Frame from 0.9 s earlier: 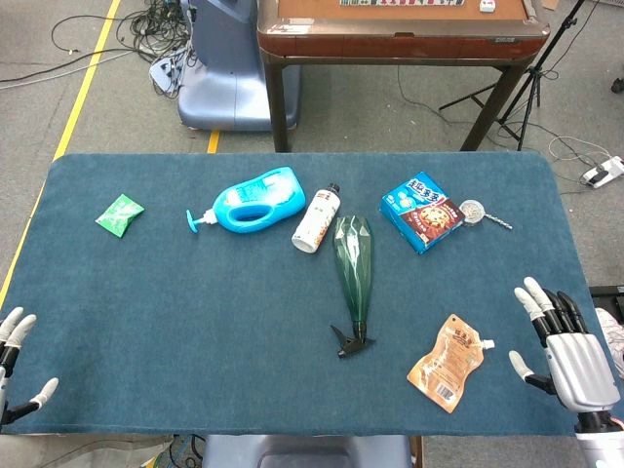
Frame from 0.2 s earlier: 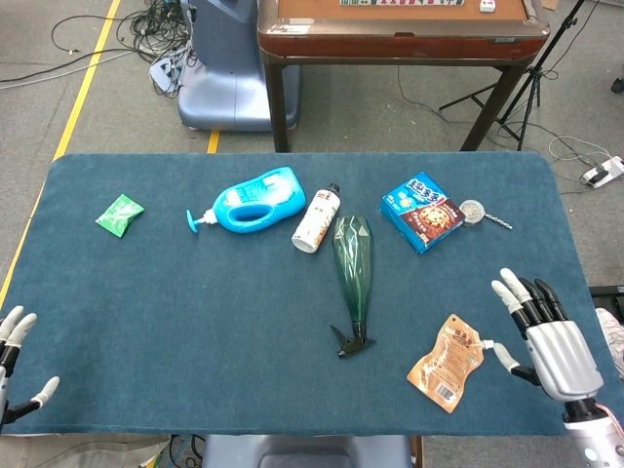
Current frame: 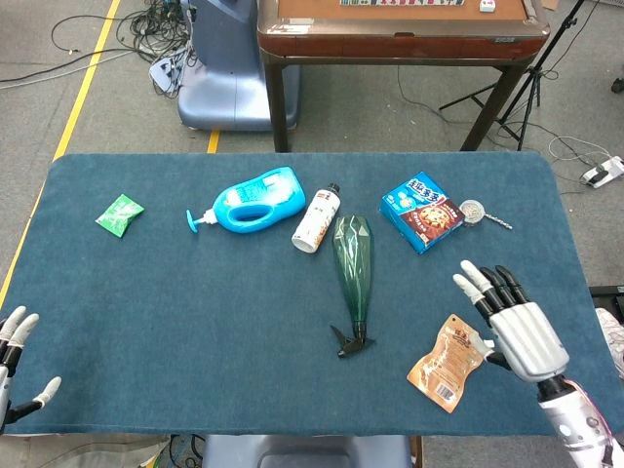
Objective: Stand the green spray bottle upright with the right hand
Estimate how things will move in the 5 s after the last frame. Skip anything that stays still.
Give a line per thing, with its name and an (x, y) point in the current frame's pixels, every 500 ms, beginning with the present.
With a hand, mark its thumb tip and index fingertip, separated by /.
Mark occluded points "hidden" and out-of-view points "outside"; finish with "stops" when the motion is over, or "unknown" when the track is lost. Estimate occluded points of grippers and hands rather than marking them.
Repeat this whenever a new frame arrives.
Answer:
green spray bottle: (354, 279) (354, 279) (354, 279) (354, 279) (363, 278) (365, 277) (368, 277) (367, 277) (364, 275) (352, 264) (353, 257)
left robot hand: (59, 379)/(37, 317) (55, 380)/(32, 318) (52, 383)/(28, 321) (44, 388)/(19, 326) (42, 389)/(16, 328) (45, 388)/(19, 327) (43, 390)/(17, 328) (41, 391)/(15, 330) stops
right robot hand: (472, 335)/(455, 277) (411, 323)/(368, 276) (363, 309)/(332, 284) (349, 287)/(318, 263) (360, 275)/(329, 249) (374, 281)/(343, 252) (361, 312)/(337, 291) (355, 319)/(336, 300) (348, 319)/(332, 300) (345, 299)/(328, 281) (353, 283)/(339, 261)

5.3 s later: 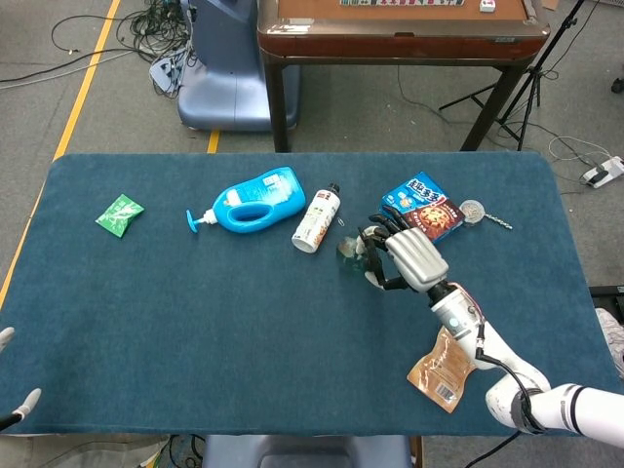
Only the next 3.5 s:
green spray bottle: (364, 257) (374, 267) (376, 274) (375, 276) (364, 273) stops
left robot hand: (39, 391)/(13, 330) (42, 390)/(16, 329) (42, 390)/(17, 329) (42, 391)/(17, 330) (43, 389)/(20, 329) (44, 390)/(20, 329) (46, 387)/(23, 326) (49, 382)/(27, 322)
right robot hand: (368, 275)/(359, 248) (381, 277)/(375, 252) (383, 276)/(378, 253) (382, 282)/(376, 257) (385, 292)/(375, 247) (388, 296)/(375, 247) (432, 300)/(423, 252) (487, 304)/(483, 256)

